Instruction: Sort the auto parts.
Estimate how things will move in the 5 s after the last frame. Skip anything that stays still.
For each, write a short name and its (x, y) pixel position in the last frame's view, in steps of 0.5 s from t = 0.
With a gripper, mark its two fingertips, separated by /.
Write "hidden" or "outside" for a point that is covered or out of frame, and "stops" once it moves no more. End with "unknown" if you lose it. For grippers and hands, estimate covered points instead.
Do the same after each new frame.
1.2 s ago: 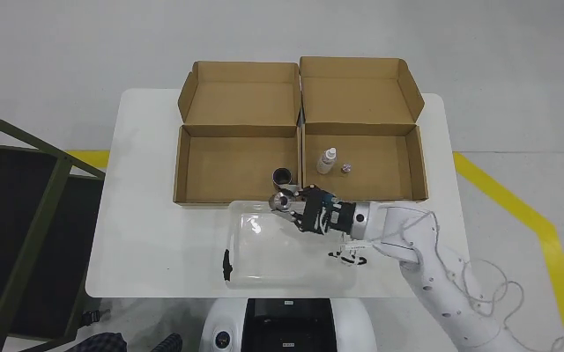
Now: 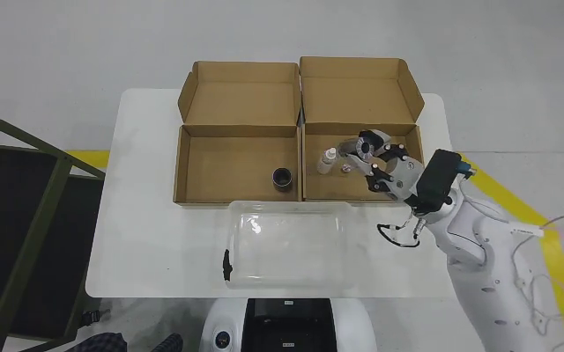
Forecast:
shiny metal cylindrical part: (355, 148) (339, 156) (310, 165) (288, 161) (280, 154) (276, 150) (279, 150) hidden hidden (281, 155) (281, 155)
robot's right gripper: (346, 153)/(359, 135) (329, 162)/(341, 144) (300, 173)/(308, 155) (279, 167)/(286, 151) (270, 159)/(276, 143) (269, 153)/(276, 139) (271, 155)/(278, 138) (263, 153)/(273, 130) (257, 166)/(271, 128) (289, 192)/(317, 133) (348, 191)/(393, 137)

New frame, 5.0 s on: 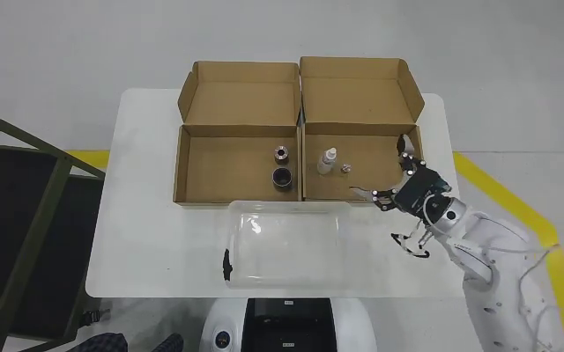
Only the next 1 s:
robot's right gripper: (348, 191)/(393, 137) (411, 200)/(474, 161) (440, 207)/(509, 173)

